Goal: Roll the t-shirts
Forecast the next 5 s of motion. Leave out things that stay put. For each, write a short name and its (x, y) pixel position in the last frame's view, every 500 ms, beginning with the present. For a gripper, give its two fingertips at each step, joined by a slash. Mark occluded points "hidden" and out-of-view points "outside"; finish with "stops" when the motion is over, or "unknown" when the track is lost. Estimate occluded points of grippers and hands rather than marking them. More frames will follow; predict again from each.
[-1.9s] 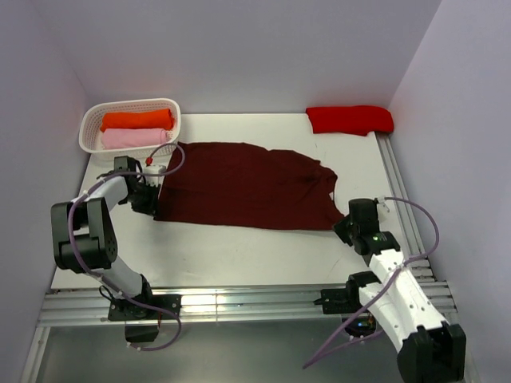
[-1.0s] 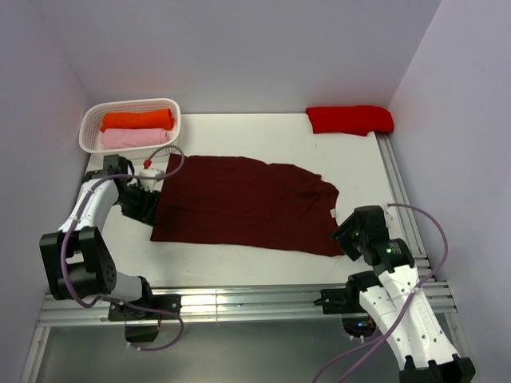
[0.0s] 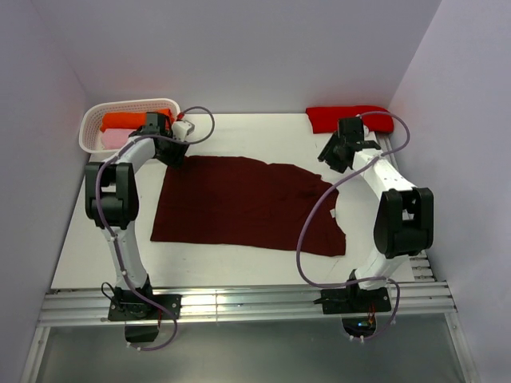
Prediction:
robot's left gripper: (172, 160)/(181, 165) (182, 150)/(190, 158) (189, 153)/(195, 162) (190, 154)/(195, 162) (191, 158)/(191, 158) (193, 158)/(193, 158) (194, 155)/(194, 155) (192, 158)/(192, 158) stops
robot's right gripper: (321, 160)/(332, 166) (322, 159)/(332, 165) (325, 162)/(334, 168) (325, 164)/(334, 169) (325, 164)/(334, 169) (316, 154)/(327, 159) (309, 164)/(322, 169) (309, 170)/(310, 171) (313, 165)/(313, 165) (297, 161)/(307, 163) (296, 165)/(306, 167)

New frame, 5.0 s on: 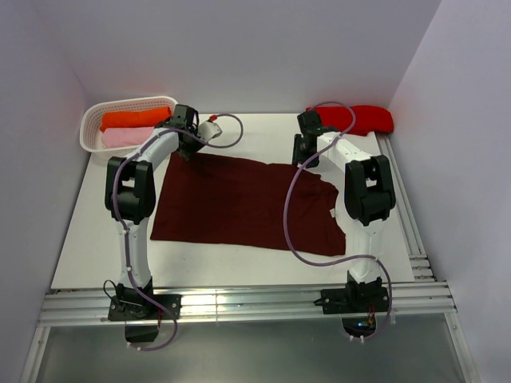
dark maroon t-shirt: (245, 203) (246, 204) (246, 204) (246, 204) (246, 206) (249, 215) stops
robot's left gripper: (189, 155)/(189, 155) (190, 157)/(190, 157) (191, 159)/(191, 159) (190, 164)/(190, 164) (187, 162)/(187, 162) (180, 181)/(180, 181) (181, 197)/(182, 198) (180, 189)/(184, 195) (174, 173)/(180, 178) (169, 168)/(175, 172) (168, 169)/(173, 173)
robot's right gripper: (296, 166)/(306, 167) (294, 168)/(304, 169) (298, 173)/(298, 173) (302, 173)/(302, 173) (305, 181)/(305, 181) (305, 195)/(305, 195) (308, 207)/(308, 207) (305, 205)/(311, 207) (280, 175)/(289, 177) (264, 178)/(275, 180) (262, 177)/(272, 179)

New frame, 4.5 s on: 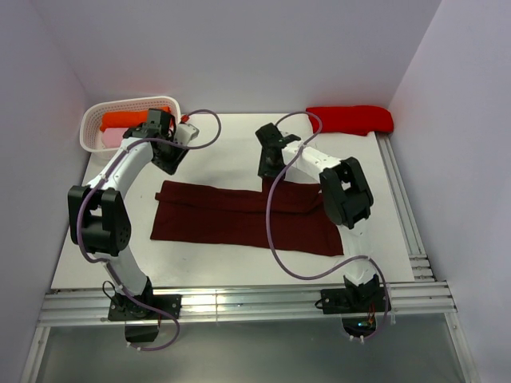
robot's left gripper: (169, 168)/(175, 172) (168, 169)/(173, 173) (167, 170)/(173, 174) (169, 172)/(174, 176) (170, 178)/(174, 182) stops
robot's right gripper: (264, 178)/(275, 180) (262, 177)/(272, 179) (266, 179)/(268, 180) (272, 171)/(272, 171) (271, 207)/(271, 207) (260, 226)/(269, 228) (271, 179)/(281, 183) (277, 184)/(284, 186) (282, 189)/(284, 190) (294, 195)/(294, 195) (305, 219)/(305, 219)

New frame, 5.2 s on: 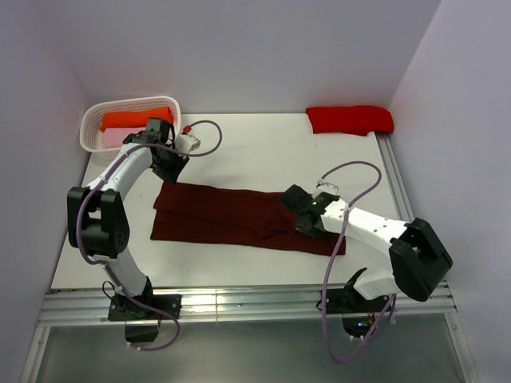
robot's left gripper: (171, 179)/(176, 182) (171, 179)/(176, 183) (171, 179)/(176, 183) (171, 180)/(176, 183) (171, 180)/(176, 183) (155, 192)/(163, 196) (151, 204)/(160, 208) (157, 206)/(163, 208) (159, 203)/(159, 203) (152, 203)/(161, 206) (157, 207)/(161, 208)
robot's right gripper: (309, 228)/(309, 228) (294, 208)/(305, 213) (287, 207)/(299, 212) (288, 208)/(295, 210) (279, 209)/(291, 212) (288, 214)/(288, 215) (289, 212)/(289, 212) (290, 211)/(290, 211) (291, 207)/(291, 207) stops

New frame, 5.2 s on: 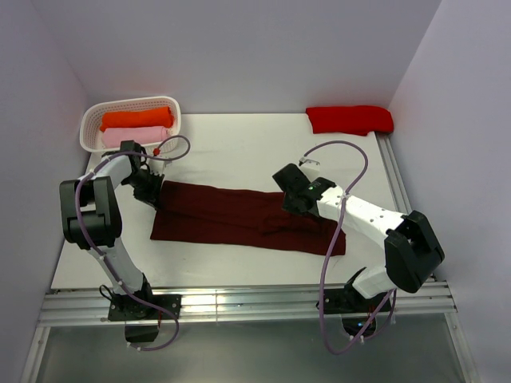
dark maroon t-shirt: (245, 219) (245, 219) (245, 219) (245, 219) (246, 218) (247, 215) (248, 211) (248, 208) (248, 205) stops
robot's left gripper: (159, 207)/(159, 207) (152, 205)/(160, 207) (156, 210)/(163, 212) (158, 208)/(159, 208) (156, 198)/(156, 198) (158, 171)/(158, 171) (159, 167)/(159, 167) (160, 165)/(160, 165) (159, 165)/(159, 165) (161, 166)/(161, 166) (164, 162)/(164, 162)
robot's right gripper: (292, 207)/(292, 207) (292, 207)/(292, 207) (292, 207)/(292, 207) (292, 207)/(292, 207) (293, 202)/(293, 202) (301, 172)/(301, 172) (304, 157)/(304, 157) (301, 144)/(301, 144) (305, 138)/(305, 138) (309, 137)/(309, 137) (317, 136)/(317, 136)

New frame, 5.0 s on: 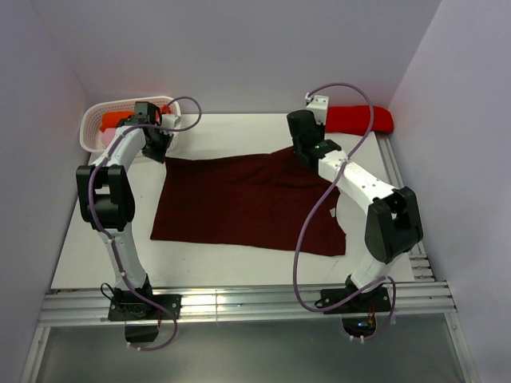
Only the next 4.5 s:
dark maroon t-shirt: (248, 202) (248, 207) (247, 211) (247, 214) stops
robot's left gripper: (164, 162)/(164, 162) (164, 176)/(164, 176) (162, 194)/(162, 194) (163, 202)/(163, 202) (161, 204)/(161, 204) (161, 204)/(161, 204) (157, 203)/(160, 204) (153, 197)/(162, 202) (152, 192)/(161, 196) (152, 192)/(161, 196)
robot's right gripper: (317, 136)/(317, 136) (321, 159)/(321, 159) (322, 189)/(322, 189) (317, 203)/(317, 203) (319, 207)/(319, 207) (321, 208)/(321, 208) (320, 216)/(321, 216) (310, 208)/(321, 211) (295, 192)/(305, 194) (291, 192)/(300, 194)

